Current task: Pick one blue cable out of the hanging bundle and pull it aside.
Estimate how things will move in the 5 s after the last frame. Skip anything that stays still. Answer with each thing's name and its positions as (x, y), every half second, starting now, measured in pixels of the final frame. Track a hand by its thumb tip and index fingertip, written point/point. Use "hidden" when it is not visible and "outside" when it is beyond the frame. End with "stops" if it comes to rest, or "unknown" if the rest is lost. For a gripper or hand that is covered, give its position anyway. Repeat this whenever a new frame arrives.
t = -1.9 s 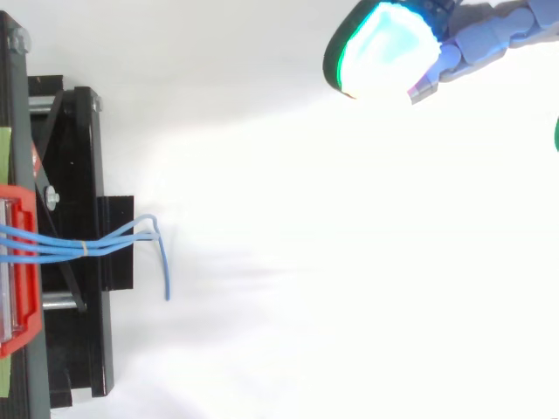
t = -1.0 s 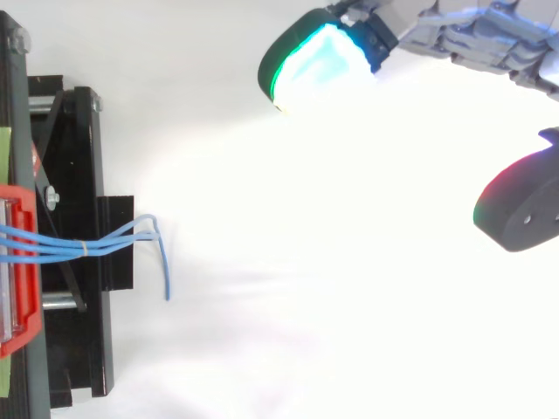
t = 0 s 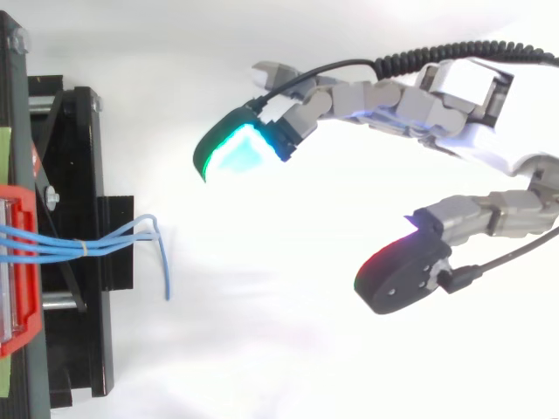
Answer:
blue cable: (103, 242) (103, 242) (103, 242) (103, 242) (103, 242) (103, 242) (105, 256) (103, 261) (104, 267) (106, 270) (109, 262)
tied pair of blue cables: (92, 247) (92, 247) (92, 247) (92, 247) (92, 247) (92, 247) (90, 267) (90, 277) (89, 287) (88, 295) (90, 291)
five-fingered robot hand: (351, 281)/(215, 177) (315, 267)/(199, 171) (302, 244)/(201, 149) (262, 244)/(174, 160) (226, 247)/(149, 174) (184, 269)/(114, 209) (165, 313)/(92, 252) (152, 325)/(98, 277) (136, 347)/(91, 298) (131, 360)/(97, 313) (123, 346)/(103, 309)

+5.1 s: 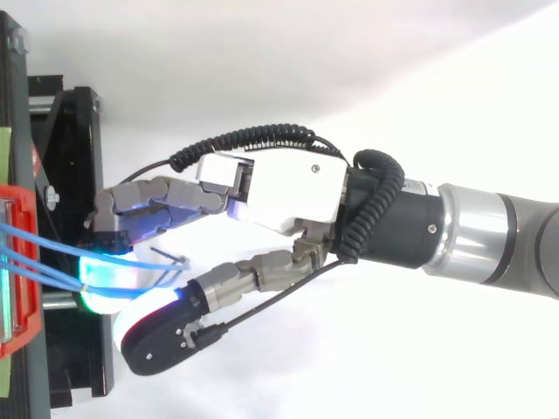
blue cable: (109, 259) (122, 233) (129, 209) (139, 183) (148, 167) (145, 160) (139, 153) (133, 168) (131, 184) (128, 177) (126, 162)
tied pair of blue cables: (91, 289) (93, 278) (93, 258) (93, 240) (93, 236) (92, 246) stops
five-fingered robot hand: (121, 342)/(104, 307) (111, 324)/(107, 297) (110, 285)/(107, 272) (106, 248)/(107, 247) (114, 247)/(110, 233) (131, 253)/(116, 227) (123, 231)/(122, 223) (130, 253)/(126, 232) (136, 259)/(132, 244) (132, 227)/(138, 234) (127, 188)/(141, 213)

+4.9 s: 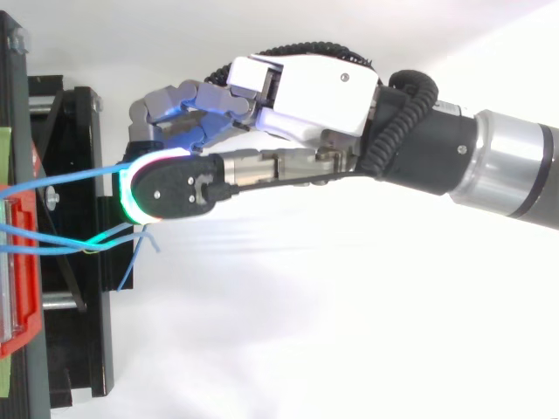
blue cable: (127, 166) (126, 145) (125, 123) (125, 97) (133, 52) (124, 39) (104, 50) (121, 79) (162, 121) (175, 151) (166, 191)
five-fingered robot hand: (128, 190)/(142, 216) (121, 178)/(135, 197) (113, 165)/(127, 178) (112, 140)/(127, 151) (132, 68)/(152, 92) outside outside outside (225, 98)/(237, 91) (222, 100)/(231, 103) (214, 131)/(218, 143)

